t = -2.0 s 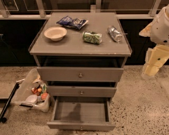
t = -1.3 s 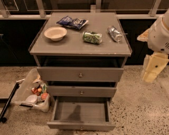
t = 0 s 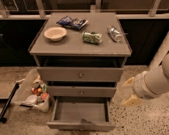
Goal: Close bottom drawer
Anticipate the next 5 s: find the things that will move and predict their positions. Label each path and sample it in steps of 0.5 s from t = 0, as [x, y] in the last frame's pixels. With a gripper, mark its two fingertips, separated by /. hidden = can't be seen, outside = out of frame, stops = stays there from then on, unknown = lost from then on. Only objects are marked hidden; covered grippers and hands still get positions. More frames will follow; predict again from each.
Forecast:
robot gripper with yellow fingers: [123, 85]/[122, 104] [123, 88]/[122, 97] [118, 94]/[118, 98] [112, 98]/[112, 100] [110, 99]/[110, 101] [109, 101]/[109, 103] [107, 105]/[107, 106] [104, 112]/[104, 114] [105, 117]/[105, 119] [107, 120]/[107, 122] [107, 122]/[107, 123]

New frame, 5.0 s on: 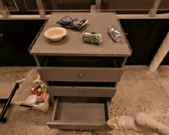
robot gripper with yellow fingers: [107, 122]/[107, 123] [104, 122]/[104, 124] [103, 123]/[103, 125] [102, 124]/[102, 126] [101, 126]/[101, 127] [100, 129]/[100, 130] [97, 131]/[97, 132] [96, 131]/[96, 132] [96, 131]/[96, 132] [96, 129]/[96, 134] [98, 124]/[96, 134]

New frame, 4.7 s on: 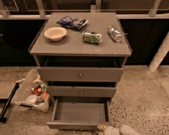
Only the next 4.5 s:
gray wooden drawer with metal knob: [81, 114] [82, 111] [82, 109] [82, 108] [82, 105] [82, 104] [82, 103] stops
robot gripper with yellow fingers: [97, 127]/[97, 134] [98, 123]/[96, 134] [94, 120]/[92, 128] [89, 117]/[89, 119] [90, 113]/[89, 114] [92, 110]/[92, 112] [94, 108]/[94, 109] [95, 106]/[95, 108] [96, 106]/[94, 110] [96, 105]/[93, 113]

